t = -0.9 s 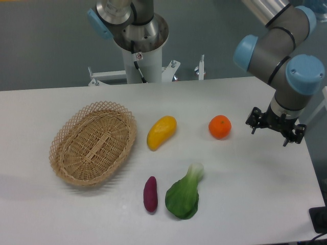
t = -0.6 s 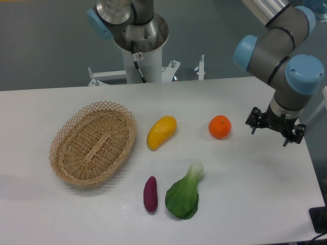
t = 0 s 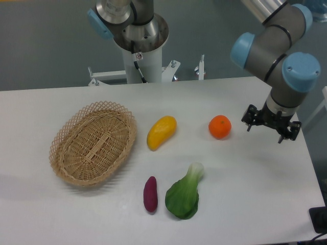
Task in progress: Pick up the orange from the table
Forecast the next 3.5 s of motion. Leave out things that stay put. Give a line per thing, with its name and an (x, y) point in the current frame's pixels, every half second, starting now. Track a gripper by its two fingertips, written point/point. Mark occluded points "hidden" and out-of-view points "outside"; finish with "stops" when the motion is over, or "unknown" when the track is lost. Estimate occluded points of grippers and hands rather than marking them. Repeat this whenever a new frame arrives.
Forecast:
orange: (220, 127) (220, 127) (220, 127) (220, 127) (220, 127) (219, 127) (228, 128) (243, 131)
gripper: (281, 141)/(251, 130) (264, 132)/(236, 122) (241, 129)/(216, 117) (234, 129)/(210, 117) (233, 132)/(209, 120) (230, 133)/(208, 122) (230, 132)/(216, 125) (251, 135)/(235, 128)

